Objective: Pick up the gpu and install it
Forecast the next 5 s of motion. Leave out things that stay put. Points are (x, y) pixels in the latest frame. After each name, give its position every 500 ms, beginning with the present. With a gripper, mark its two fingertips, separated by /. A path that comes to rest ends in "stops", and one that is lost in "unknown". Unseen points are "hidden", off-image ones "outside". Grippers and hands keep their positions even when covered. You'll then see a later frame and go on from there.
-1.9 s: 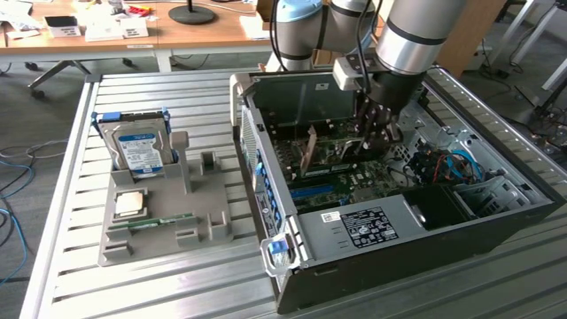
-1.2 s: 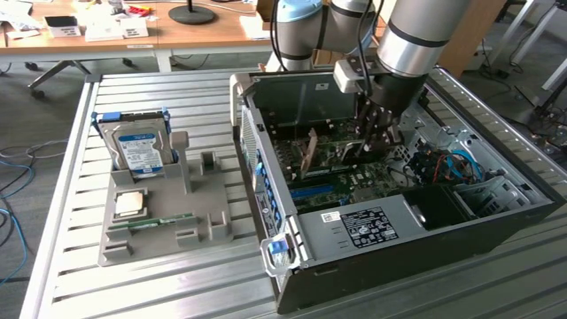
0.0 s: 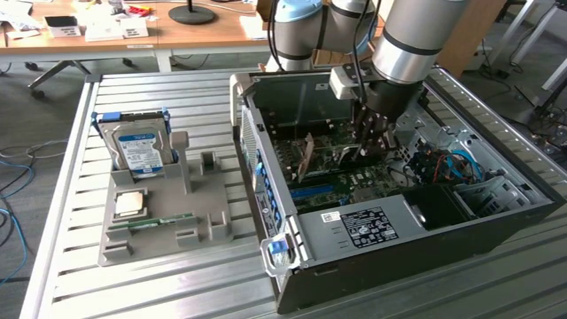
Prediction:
graphics card: (338, 161) (332, 164) (329, 165) (329, 166) (328, 167) (327, 167) (327, 168) (326, 169) (325, 170) stops
gripper: (355, 151)/(358, 159) (350, 152)/(353, 160) (345, 155)/(349, 163) (345, 156)/(349, 163) (344, 156)/(347, 163) (343, 157)/(346, 165) (342, 158)/(346, 165) (343, 159)/(346, 167) (341, 160)/(345, 167) stops

